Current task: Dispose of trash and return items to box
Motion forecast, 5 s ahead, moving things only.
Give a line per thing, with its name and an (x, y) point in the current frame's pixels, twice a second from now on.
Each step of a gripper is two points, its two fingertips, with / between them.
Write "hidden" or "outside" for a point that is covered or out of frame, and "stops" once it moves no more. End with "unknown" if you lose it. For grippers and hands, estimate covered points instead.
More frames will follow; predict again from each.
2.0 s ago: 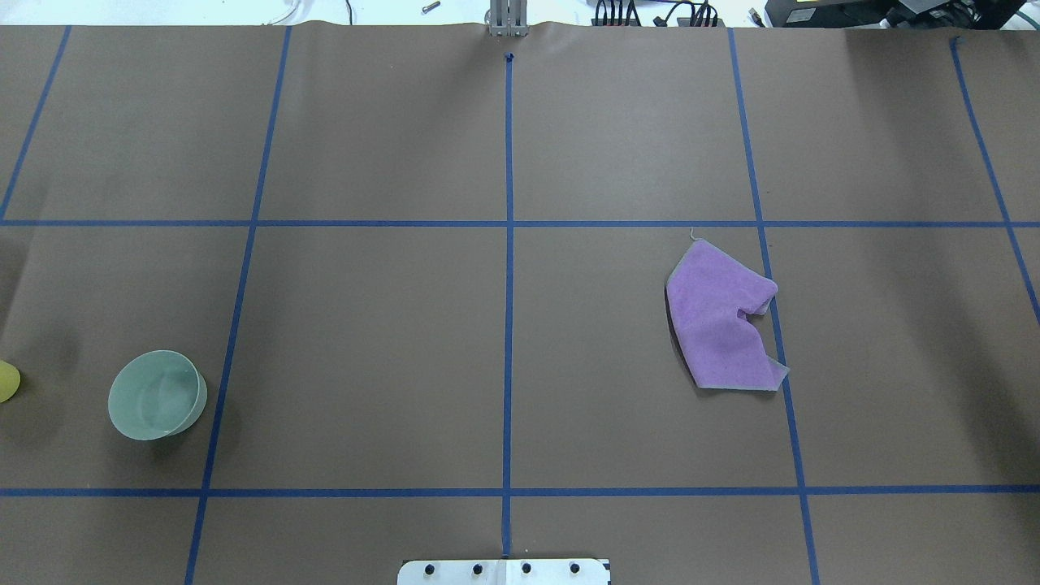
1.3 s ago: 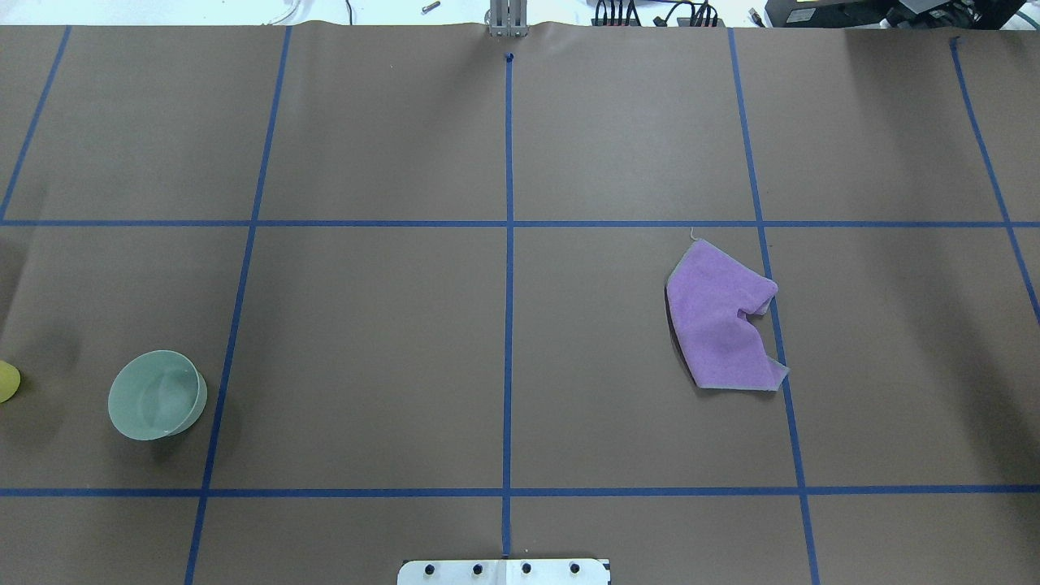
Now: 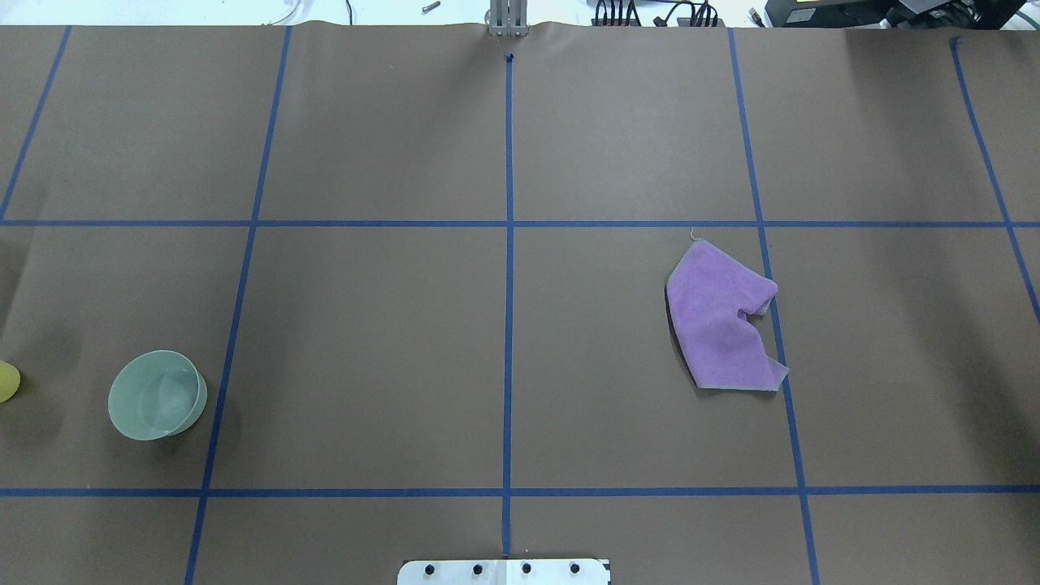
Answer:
robot's left gripper: outside outside outside/(5, 299) outside/(14, 309) outside/(13, 318) outside/(10, 327) outside/(7, 331) outside outside outside outside
robot's right gripper: outside outside outside outside outside outside outside outside outside (1037, 232)/outside (1033, 232)/outside

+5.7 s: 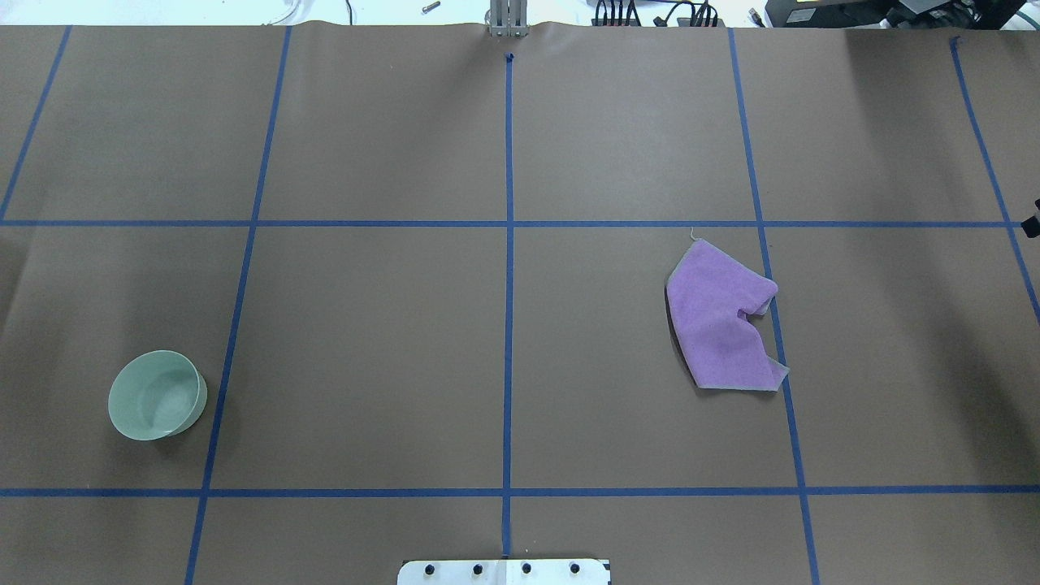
robot's left gripper: outside outside outside outside outside outside outside outside/(55, 255) (59, 324)/(115, 332) (89, 348)/(140, 355) (119, 359)/(134, 361)
robot's right gripper: (1027, 232)/outside (1024, 234)/outside (1022, 235)/outside (1021, 236)/outside (1020, 236)/outside (1020, 237)/outside (1020, 237)/outside (1020, 239)/outside (995, 237)/outside (947, 231)/(1004, 225) (900, 230)/(957, 225)

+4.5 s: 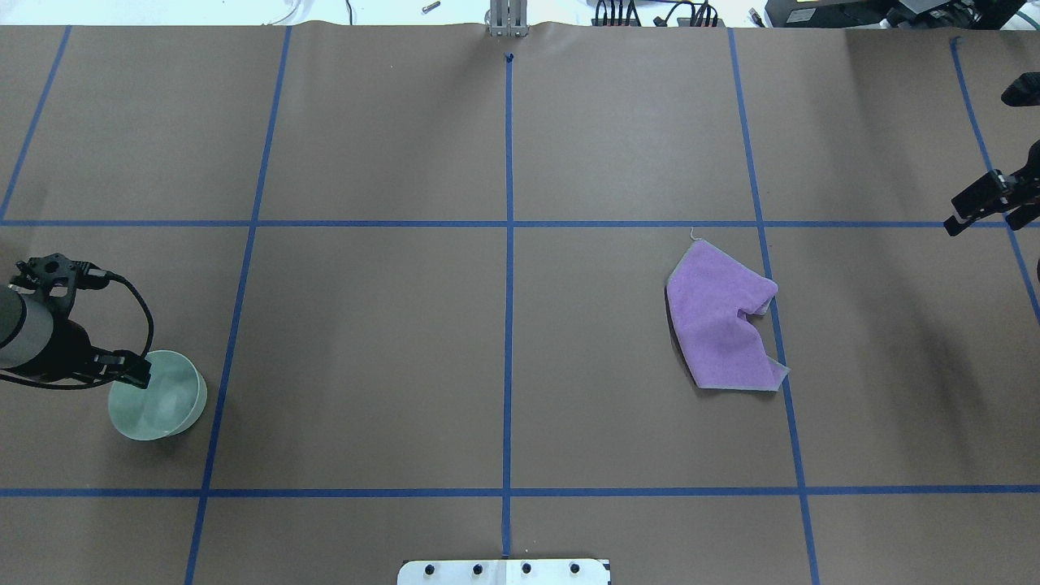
pale green bowl: (158, 395) (155, 387) (114, 361) (54, 328) hidden hidden hidden hidden hidden hidden hidden
robot's left gripper: (87, 347)/(138, 354) (117, 358)/(136, 360) (85, 335)/(87, 335) outside outside outside outside outside outside outside outside
robot's right gripper: (950, 232)/(1007, 226) (903, 229)/(960, 224) (882, 235)/(938, 229) (867, 242)/(922, 235) (848, 246)/(903, 240) (844, 249)/(898, 243) (843, 250)/(898, 244) (843, 251)/(898, 244) (844, 253)/(898, 247) (809, 268)/(865, 264) (742, 293)/(799, 299)

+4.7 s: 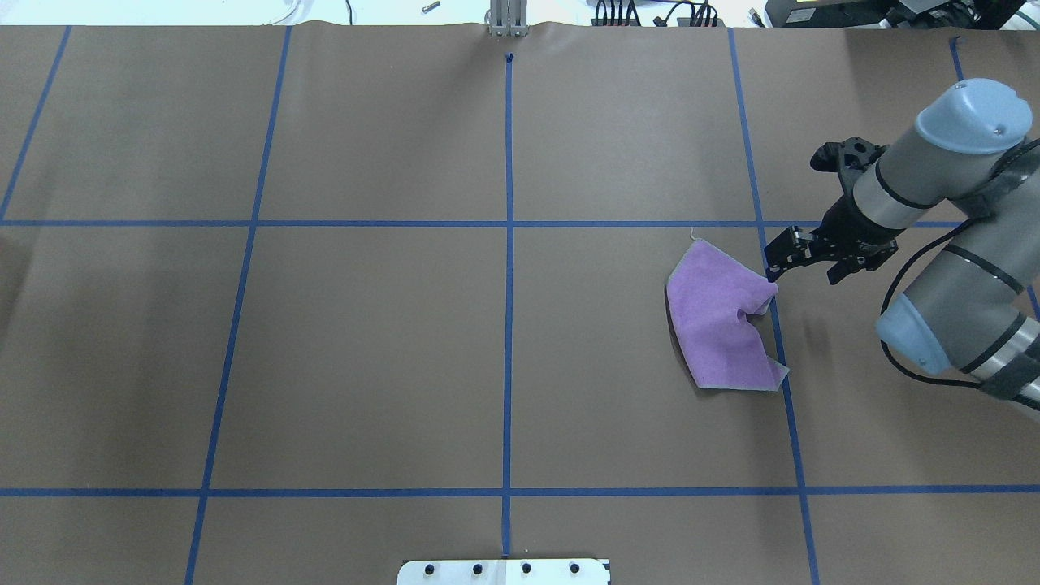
purple cloth: (721, 318) (721, 318) (721, 318) (715, 317) (728, 316) (872, 288) hidden hidden hidden hidden hidden
robot's left gripper: outside outside outside outside outside outside (2, 161)/(64, 153) (7, 162)/(70, 154) (7, 162)/(69, 154) (2, 157)/(64, 152) outside
robot's right gripper: (771, 281)/(827, 282) (723, 298)/(780, 307) (706, 298)/(762, 311) (714, 305)/(737, 312) (735, 305)/(736, 306) (879, 256)/(881, 257) outside outside outside outside outside

